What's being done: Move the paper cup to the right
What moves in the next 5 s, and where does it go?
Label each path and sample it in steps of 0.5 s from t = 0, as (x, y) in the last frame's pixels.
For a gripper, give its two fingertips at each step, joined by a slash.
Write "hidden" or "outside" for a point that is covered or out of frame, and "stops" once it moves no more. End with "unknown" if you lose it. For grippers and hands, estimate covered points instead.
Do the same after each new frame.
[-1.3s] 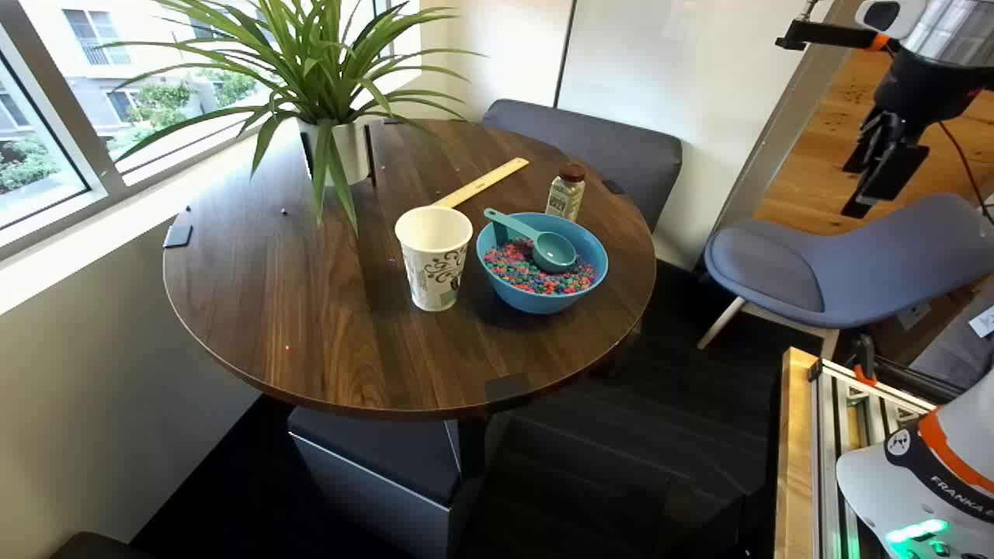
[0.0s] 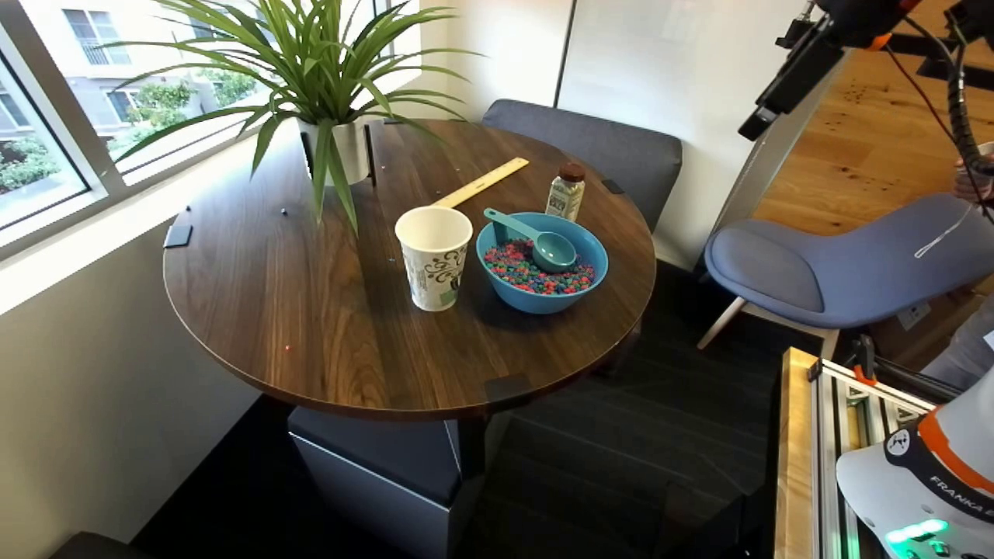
patterned paper cup: (433, 256) (433, 256) (433, 256) (433, 256) (433, 256) (434, 256) (444, 259) (463, 250) (520, 194) (577, 137) (617, 95)
gripper: (759, 106)/(744, 135) (673, 76)/(648, 92) (655, 73)/(627, 83) (528, 137)/(494, 139) (470, 176)/(437, 183) (458, 209)/(438, 217) (460, 234)/(451, 238) (472, 229)/(471, 229) (515, 66)/(514, 66) (631, 66)/(630, 66) (643, 88)/(642, 88)

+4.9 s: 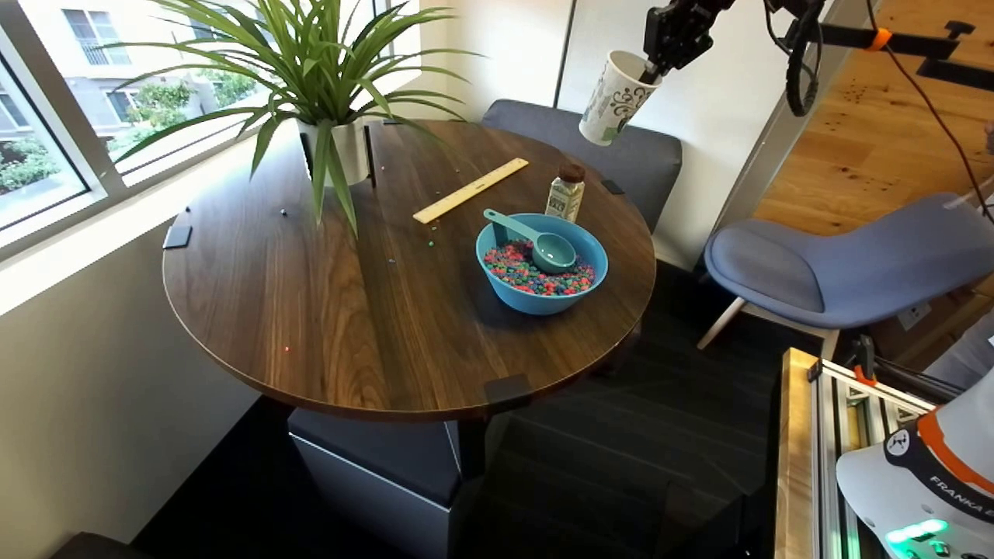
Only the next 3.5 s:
patterned paper cup: (618, 96) (606, 92) (576, 103) (551, 136) (544, 151) (538, 150) (531, 153) (531, 157)
gripper: (644, 89)/(643, 89) (636, 85)/(635, 84) (601, 89)/(600, 88) (571, 130)/(570, 130) (568, 137)/(566, 137) (561, 137)/(559, 137) (552, 145)/(547, 145) (583, 120)/(552, 116)

